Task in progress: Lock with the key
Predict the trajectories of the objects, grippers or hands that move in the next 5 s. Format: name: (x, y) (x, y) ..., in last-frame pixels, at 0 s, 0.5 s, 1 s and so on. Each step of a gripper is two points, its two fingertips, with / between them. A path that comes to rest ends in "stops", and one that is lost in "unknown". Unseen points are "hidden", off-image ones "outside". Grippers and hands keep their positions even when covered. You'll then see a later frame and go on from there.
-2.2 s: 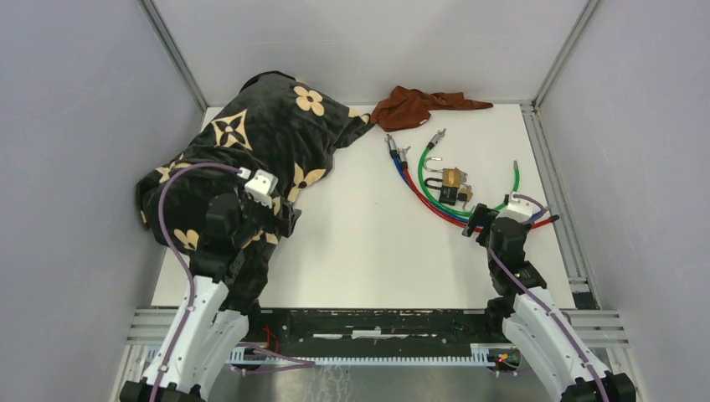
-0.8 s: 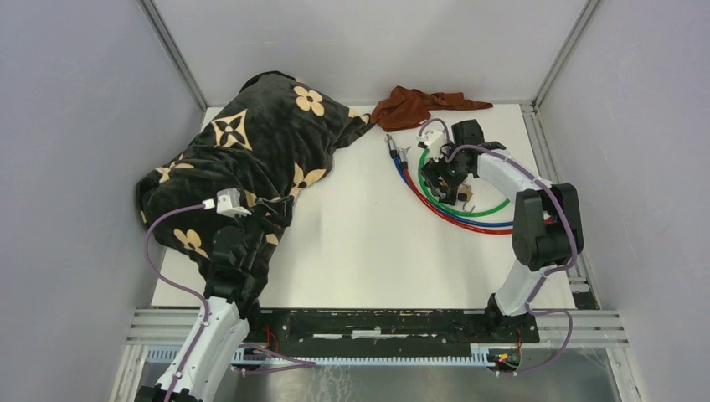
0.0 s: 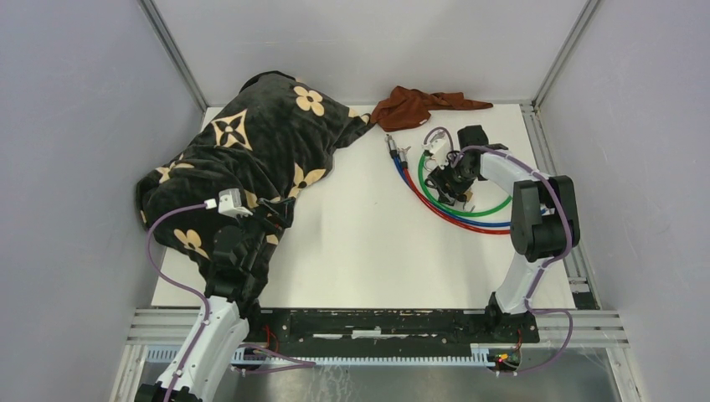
black padlock with key: (445, 192) (427, 184) (409, 176) (378, 178) (333, 194) (327, 197) (329, 223) (331, 247) (331, 220) (331, 202) (333, 205)
robot's left gripper: (269, 203)/(291, 197) (271, 203)/(291, 197) (290, 193)/(307, 196) (311, 193)/(327, 197) (324, 192)/(335, 196) (332, 200)/(333, 201) (329, 222)/(332, 227) (329, 248)/(329, 255) (334, 213)/(336, 219) stops
robot's right gripper: (443, 200)/(456, 186) (446, 203)/(457, 191) (439, 194)/(453, 185) (376, 188)/(391, 178) (331, 216)/(345, 200) (329, 212)/(343, 195) (353, 209)/(370, 173) (338, 229)/(337, 194) (349, 241)/(353, 206) (334, 231)/(337, 205) (332, 222)/(333, 211)

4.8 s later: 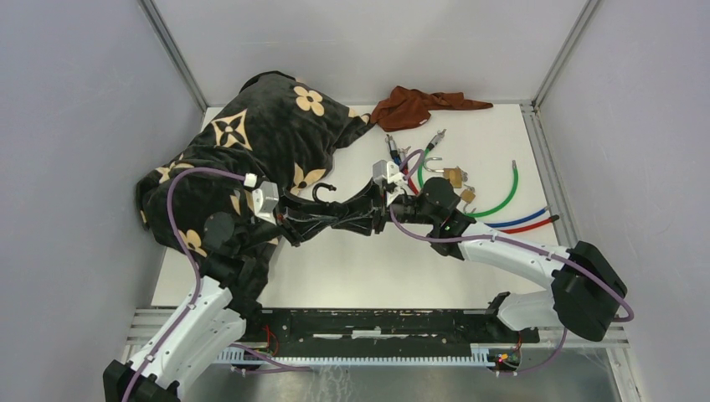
black padlock with key: (333, 204) (337, 212) (344, 223) (352, 235) (356, 242) (358, 243) (359, 244) (360, 249) (359, 249) (362, 236) (368, 209)
robot's left gripper: (336, 208)/(338, 215) (330, 198)/(340, 223) (313, 222)/(318, 254) (341, 240)/(339, 270) (344, 231)/(345, 244) (346, 235)/(346, 235) (346, 249)/(346, 249) (349, 257)/(349, 257) (348, 258)/(348, 258) (346, 242)/(349, 253) (327, 192)/(342, 215)
robot's right gripper: (332, 221)/(333, 211) (341, 226)/(342, 214) (362, 261)/(365, 252) (360, 251)/(364, 245) (359, 247)/(362, 241) (359, 243)/(362, 236) (361, 246)/(363, 236) (362, 260)/(361, 231) (358, 262)/(357, 239) (360, 241)/(360, 232) (369, 205)/(370, 195)

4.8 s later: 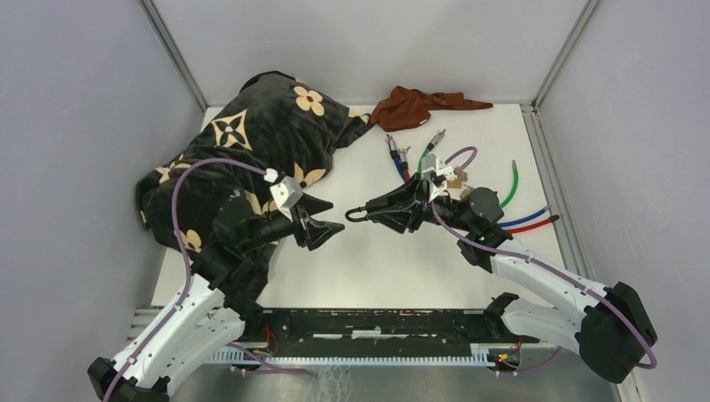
black padlock with key: (367, 212) (368, 205) (369, 197) (370, 197) (371, 197) (371, 198) (371, 199) (369, 198) (366, 195) (364, 191) (359, 189)
robot's left gripper: (334, 206)/(344, 225) (315, 202)/(335, 226) (318, 208)/(334, 235) (348, 194)/(352, 214) (352, 197)/(353, 207) (357, 202)/(357, 202) (354, 205)/(354, 205) (355, 203)/(355, 203) (355, 203)/(355, 203) (355, 196)/(355, 196) (352, 193)/(352, 193)
robot's right gripper: (367, 213)/(368, 203) (372, 197)/(374, 187) (370, 194)/(372, 186) (369, 194)/(369, 185) (371, 195)/(371, 185) (367, 197)/(368, 187) (365, 204)/(365, 192) (361, 202)/(361, 191) (356, 203)/(356, 192) (352, 197)/(353, 186) (349, 194)/(350, 183)

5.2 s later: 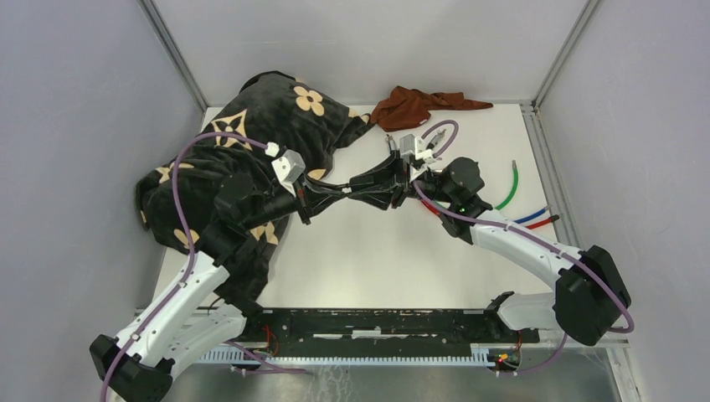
robot's left gripper: (349, 195)/(349, 195) (347, 204)/(347, 204) (349, 200)/(349, 200) (352, 198)/(352, 198) (352, 196)/(352, 196) (358, 194)/(358, 194) (359, 191)/(359, 191) (355, 197)/(355, 197) (352, 198)/(353, 200) (352, 205)/(352, 205) (353, 214)/(353, 214)
robot's right gripper: (346, 197)/(346, 185) (347, 205)/(346, 193) (345, 201)/(345, 189) (346, 199)/(347, 187) (346, 196)/(347, 185) (347, 190)/(347, 177) (346, 187)/(347, 173) (343, 186)/(344, 173) (339, 187)/(341, 175) (342, 196)/(342, 183) (348, 213)/(351, 174)

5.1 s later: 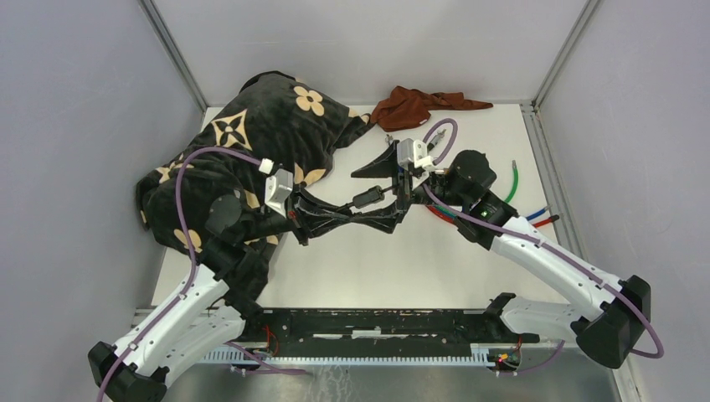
black padlock with key: (363, 200) (366, 213) (367, 217) (368, 219) (368, 221) (367, 220) (365, 214) (366, 211) (367, 208) stops
robot's left gripper: (352, 215)/(352, 215) (353, 224)/(353, 224) (354, 225)/(354, 225) (354, 227)/(354, 227) (354, 228)/(354, 228) (354, 222)/(355, 227) (347, 211)/(348, 222) (347, 211)/(348, 219) (350, 213)/(350, 213) (350, 206)/(350, 206) (359, 198)/(359, 198)
robot's right gripper: (350, 217)/(351, 177) (365, 233)/(363, 192) (371, 234)/(376, 195) (365, 230)/(365, 208) (364, 227)/(363, 216) (364, 222)/(364, 212) (366, 216)/(366, 208) (367, 213)/(367, 203) (365, 214)/(364, 204) (361, 209)/(360, 197) (355, 219)/(355, 208)

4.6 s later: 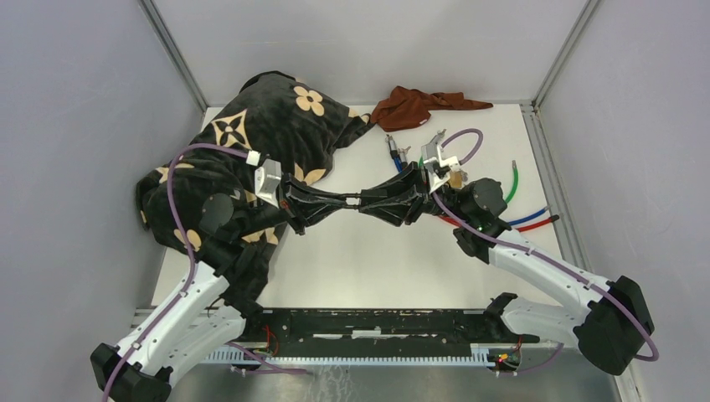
black padlock with key: (364, 201) (367, 205) (369, 201) (369, 195) (368, 186) (366, 178) (365, 171) (365, 172) (373, 188) (374, 183) (374, 175)
robot's left gripper: (350, 202)/(350, 202) (359, 198)/(359, 198) (358, 204)/(358, 204) (354, 195)/(354, 195) (355, 188)/(355, 188) (357, 181)/(357, 181) (355, 172)/(355, 172) (355, 175)/(355, 175) (363, 197)/(363, 197) (365, 188)/(365, 188) (366, 178)/(366, 178)
robot's right gripper: (358, 208)/(358, 196) (358, 216)/(358, 206) (366, 210)/(368, 200) (362, 197)/(364, 187) (360, 190)/(363, 181) (359, 184)/(362, 175) (356, 175)/(358, 166) (359, 177)/(360, 167) (368, 196)/(367, 184) (366, 189)/(366, 177) (366, 179)/(366, 168)

